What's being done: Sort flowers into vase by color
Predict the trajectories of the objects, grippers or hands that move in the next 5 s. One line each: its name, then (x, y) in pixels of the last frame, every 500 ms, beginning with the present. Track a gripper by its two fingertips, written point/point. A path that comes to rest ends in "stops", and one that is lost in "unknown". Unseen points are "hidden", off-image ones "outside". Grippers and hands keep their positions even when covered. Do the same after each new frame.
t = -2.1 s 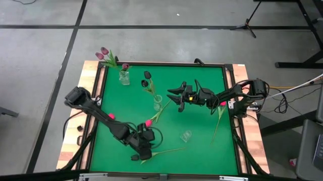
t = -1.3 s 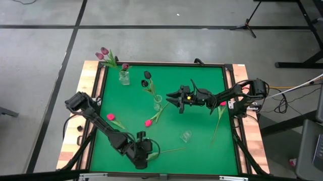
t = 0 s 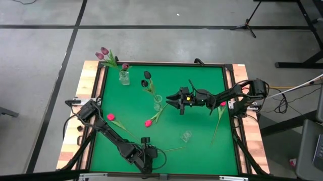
black tulip: (155, 153) (155, 153) (152, 151) (147, 143) (146, 134) (151, 125) (154, 125) stops
robot's left gripper: (154, 152)/(154, 157) (153, 154)/(153, 155) (149, 152)/(149, 153) (145, 145)/(145, 145) (152, 137)/(151, 137) (157, 125)/(157, 125) (158, 125)/(158, 125) stops
robot's right gripper: (166, 101)/(167, 98) (166, 101)/(167, 98) (167, 102)/(166, 99) (170, 108)/(168, 105) (171, 123)/(169, 119) (170, 130)/(168, 126) (169, 129)/(168, 124) (165, 129)/(164, 124) (164, 130)/(163, 125) (166, 131)/(166, 126) (169, 133)/(168, 128)

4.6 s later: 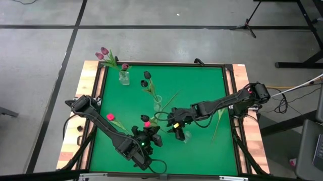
black tulip: (155, 126) (156, 126) (156, 126) (156, 126) (158, 128) (158, 128) (157, 121) (160, 100) (169, 82) (167, 81) (166, 82)
robot's left gripper: (159, 127)/(159, 126) (159, 127)/(159, 127) (159, 127)/(159, 127) (159, 127)/(159, 127) (159, 129)/(159, 129) (161, 132)/(159, 131) (159, 138)/(157, 138) (153, 143)/(153, 146) (143, 143)/(144, 147) (141, 148)/(142, 153) (153, 152)/(151, 157)
robot's right gripper: (168, 132)/(167, 127) (167, 134)/(167, 129) (166, 137)/(165, 132) (165, 135)/(165, 132) (165, 133)/(165, 133) (165, 133)/(165, 133) (162, 129)/(162, 129) (156, 102)/(156, 102) (160, 90)/(160, 89) stops

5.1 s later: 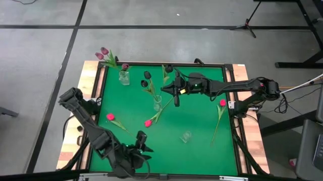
black tulip: (166, 82) (164, 83) (162, 84) (160, 84) stops
robot's left gripper: (153, 152)/(151, 157) (149, 159)/(146, 165) (144, 141)/(141, 147) (141, 134)/(139, 139) (141, 133)/(139, 139) (141, 133)/(139, 139) (141, 133)/(140, 139) (142, 130)/(140, 136) (141, 129)/(141, 134) (146, 125)/(147, 130) (152, 116)/(154, 119)
robot's right gripper: (161, 89)/(161, 89) (159, 89)/(159, 88) (159, 90)/(160, 90) (160, 94)/(160, 92) (163, 96)/(164, 90) (168, 117)/(167, 110) (159, 123)/(156, 117) (157, 122)/(155, 116) (164, 120)/(162, 114) (171, 119)/(169, 113) (180, 114)/(179, 107)

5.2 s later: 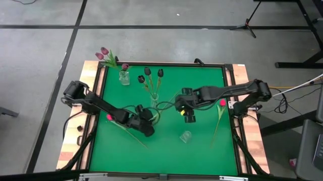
pink tulip: (160, 112) (160, 116) (161, 120) (161, 124) (164, 130) (166, 130) (166, 131) (166, 131) (166, 131) (168, 124) (171, 113)
robot's left gripper: (153, 117)/(155, 120) (154, 115)/(156, 119) (153, 119)/(155, 122) (154, 127)/(154, 127) (157, 129)/(157, 129) (161, 131)/(161, 131) (161, 131)/(161, 131) (161, 131)/(161, 131) (161, 130)/(161, 131) (160, 130)/(161, 131) (150, 131)/(150, 137)
robot's right gripper: (182, 111)/(182, 104) (183, 110)/(183, 103) (183, 110)/(183, 103) (183, 111)/(183, 104) (179, 132)/(176, 124) (174, 135)/(172, 126) (174, 130)/(173, 122) (174, 128)/(173, 122) (175, 126)/(174, 122) (175, 124)/(175, 124) (174, 119)/(174, 119)

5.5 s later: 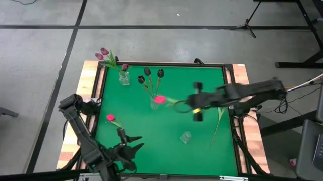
pink tulip: (174, 102) (194, 105) (200, 115) (195, 124) (190, 127) (186, 130) (181, 131) stops
robot's left gripper: (142, 137)/(144, 143) (145, 138)/(147, 143) (159, 156)/(158, 159) (161, 161)/(160, 165) (161, 161)/(160, 164) (162, 160)/(161, 163) stops
robot's right gripper: (184, 104)/(184, 104) (200, 105)/(200, 105) (200, 118)/(200, 118) (191, 127)/(191, 127) (188, 129)/(187, 128) (186, 131)/(185, 126) (185, 132)/(185, 126) (195, 128)/(196, 123) (214, 129)/(218, 126) stops

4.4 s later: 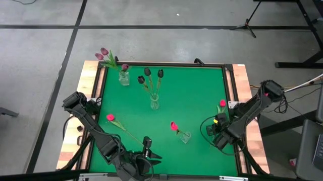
pink tulip: (219, 118) (219, 118) (213, 116) (208, 112) (198, 101) (196, 101) (203, 98) (213, 94) (228, 89) (218, 107) (211, 115)
robot's left gripper: (161, 158)/(161, 161) (161, 158)/(161, 161) (161, 158)/(161, 161) (162, 160)/(161, 163) (159, 160)/(159, 163) (160, 158)/(159, 162) (160, 157)/(160, 161) (162, 155)/(162, 158) (164, 150)/(164, 154) (166, 148)/(166, 151) (168, 146)/(168, 149)
robot's right gripper: (215, 127)/(220, 126) (214, 126)/(219, 126) (215, 127)/(216, 127) (211, 122)/(211, 122) (198, 111)/(198, 111) (198, 115)/(198, 115) (197, 114)/(197, 114) (217, 103)/(217, 103) (232, 98)/(232, 98) (222, 114)/(222, 114) (216, 133)/(216, 133)

